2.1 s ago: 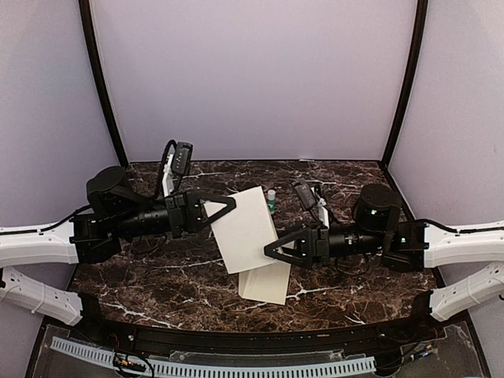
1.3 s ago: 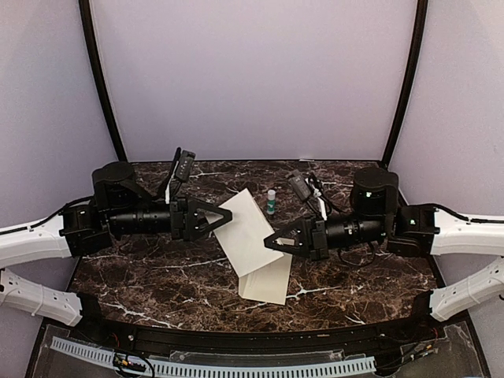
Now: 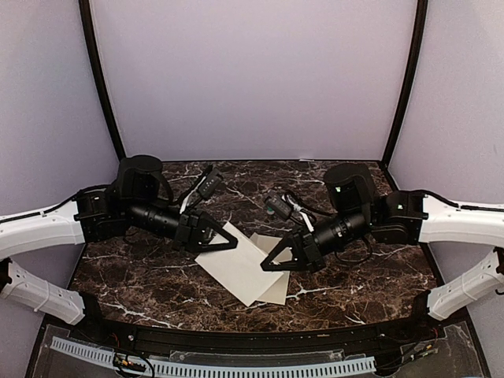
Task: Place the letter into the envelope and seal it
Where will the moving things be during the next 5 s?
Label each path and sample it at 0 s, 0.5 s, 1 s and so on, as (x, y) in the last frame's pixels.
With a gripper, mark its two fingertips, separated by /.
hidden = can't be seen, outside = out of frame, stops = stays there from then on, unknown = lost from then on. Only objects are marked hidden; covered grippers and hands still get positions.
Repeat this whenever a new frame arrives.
folded white letter: (239, 264) (242, 241) (233, 199) (228, 185) (235, 184) (266, 189) (254, 239) (252, 255) (253, 258) (254, 263) (250, 257)
robot's left gripper: (236, 242)/(236, 244) (235, 223)/(235, 223) (216, 183)/(216, 183) (208, 171)/(208, 171) (212, 180)/(211, 174) (202, 194)/(211, 188) (225, 214)/(231, 220) (243, 239)/(242, 247) (244, 247)/(243, 250) (246, 248)/(246, 249) (242, 237)/(242, 237)
robot's right gripper: (263, 266)/(263, 266) (277, 245)/(283, 234) (275, 215)/(280, 216) (247, 204)/(251, 206) (253, 195)/(253, 195) (285, 192)/(286, 192) (277, 239)/(277, 239) (277, 253)/(277, 253) (278, 255)/(278, 255) (278, 259)/(278, 257) (295, 240)/(309, 239)

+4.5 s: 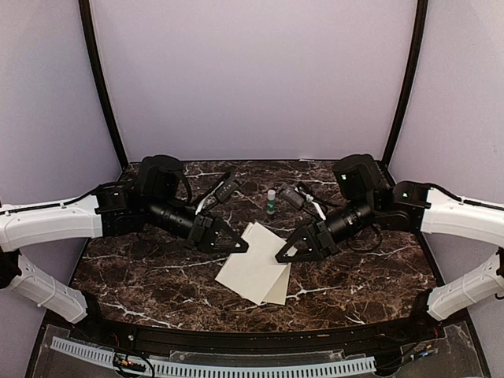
folded white letter: (254, 263) (249, 256) (244, 250) (239, 254) (237, 260) (236, 264) (236, 266) (235, 267) (232, 268) stops
robot's left gripper: (247, 248)/(247, 249) (242, 236)/(242, 236) (237, 239)/(237, 239) (231, 244)/(231, 244) (228, 249)/(228, 249) (225, 255)/(226, 255) (225, 258)/(225, 258) (225, 259)/(226, 259) (224, 261)/(224, 260) (219, 255)/(220, 255) (219, 262)/(220, 262)
robot's right gripper: (277, 259)/(278, 256) (296, 240)/(310, 241) (296, 247)/(314, 254) (289, 255)/(307, 262) (284, 262)/(300, 268) (278, 262)/(292, 268) (273, 261)/(285, 267) (274, 263)/(283, 268) (278, 267)/(278, 267) stops

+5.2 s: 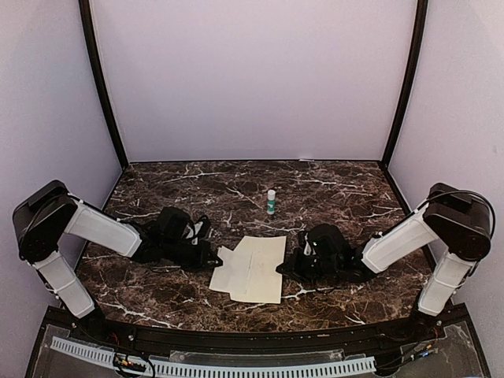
folded white letter: (232, 271) (237, 273) (246, 274) (251, 274) hidden hidden hidden hidden hidden hidden hidden
robot's left gripper: (221, 263)/(222, 263) (226, 264)/(227, 264) (237, 269)/(237, 269) (244, 270)/(244, 269) (236, 264)/(247, 263) (229, 260)/(243, 260) (230, 266)/(240, 266) (234, 268)/(241, 268) (240, 269)/(243, 269) (244, 271)/(247, 271) (236, 264)/(245, 264)
robot's right gripper: (277, 269)/(278, 270) (275, 269)/(276, 269) (274, 270)/(275, 270) (273, 270)/(274, 271) (274, 264)/(285, 270) (281, 263)/(296, 268) (270, 267)/(282, 271) (269, 269)/(280, 272) (268, 270)/(278, 273) (267, 270)/(277, 273) (270, 267)/(283, 270)

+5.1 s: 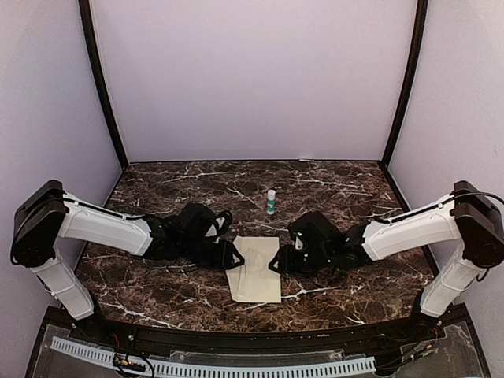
robot's left gripper: (234, 262)/(243, 262) (231, 276)/(240, 276) (233, 282)/(240, 281) (237, 284)/(242, 284) (241, 285)/(244, 285) (244, 286)/(246, 285) (237, 283)/(244, 283) (240, 274)/(251, 274) (241, 270)/(253, 271) stops
robot's right gripper: (270, 266)/(284, 269) (271, 279)/(284, 282) (269, 283)/(282, 285) (269, 284)/(281, 286) (269, 284)/(281, 286) (269, 284)/(281, 286) (272, 282)/(285, 285) (278, 279)/(292, 282) (274, 278)/(288, 282) (269, 277)/(282, 280) (268, 275)/(283, 279)

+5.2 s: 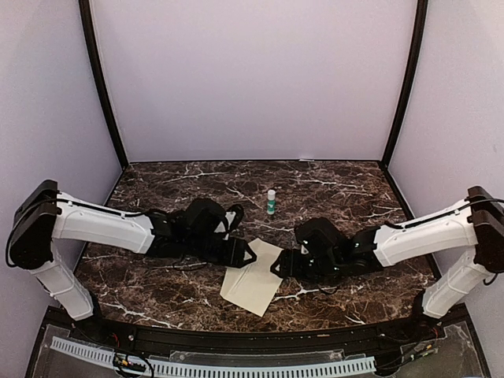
green and white glue stick: (271, 202) (271, 202) (271, 202) (271, 202) (271, 203) (270, 204) (282, 193) (283, 225) (279, 237) (275, 241) (271, 245)
white glue cap: (271, 194) (271, 194) hidden hidden hidden hidden (290, 185) (297, 214) (295, 227) (289, 230) (284, 234)
robot's left gripper: (240, 256)/(254, 257) (179, 181)/(194, 177) (130, 185)/(148, 182) (131, 186)/(149, 183) (132, 187)/(150, 184) (132, 187)/(150, 185) (163, 190)/(176, 193) (236, 222)/(242, 236) (268, 241)/(276, 256) (275, 243)/(280, 252) (276, 247)/(278, 252)
robot's right gripper: (272, 268)/(293, 272) (291, 212)/(320, 218) (278, 188)/(303, 191) (264, 195)/(280, 194) (265, 198)/(275, 198) (268, 199)/(274, 199) (283, 182)/(289, 183) (282, 220)/(285, 221) (279, 230)/(280, 230) (276, 237)/(278, 237) (275, 233)/(280, 233)

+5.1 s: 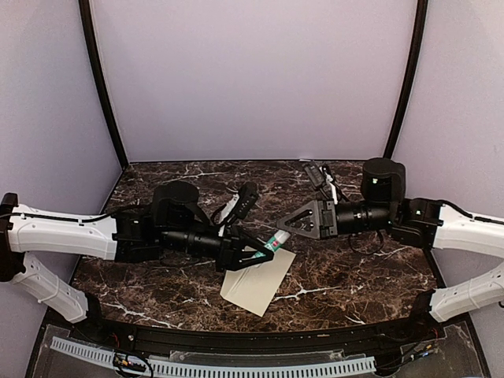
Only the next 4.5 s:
green and white glue stick: (270, 246) (269, 245) (267, 245) (267, 249) (266, 253) (252, 247) (208, 219) (164, 190) (152, 182) (152, 182)
white glue cap: (282, 235) (280, 234) (280, 232) (285, 228) (289, 224) (293, 221) hidden hidden hidden (375, 194)
robot's left gripper: (269, 251)/(272, 256) (268, 249)/(270, 253) (268, 248)/(270, 252) (269, 247)/(271, 252) (268, 253)/(270, 257) (257, 252)/(259, 256) (190, 192)/(194, 192) (156, 186)/(161, 186) (152, 185)/(156, 186) (152, 185)/(156, 185)
robot's right gripper: (278, 225)/(283, 227) (276, 229)/(279, 231) (276, 230)/(278, 232) (279, 229)/(281, 230) (285, 225)/(286, 226) (298, 207)/(302, 208) (344, 196)/(350, 197) (372, 191)/(377, 193) (372, 191)/(378, 193) (368, 190)/(384, 194)

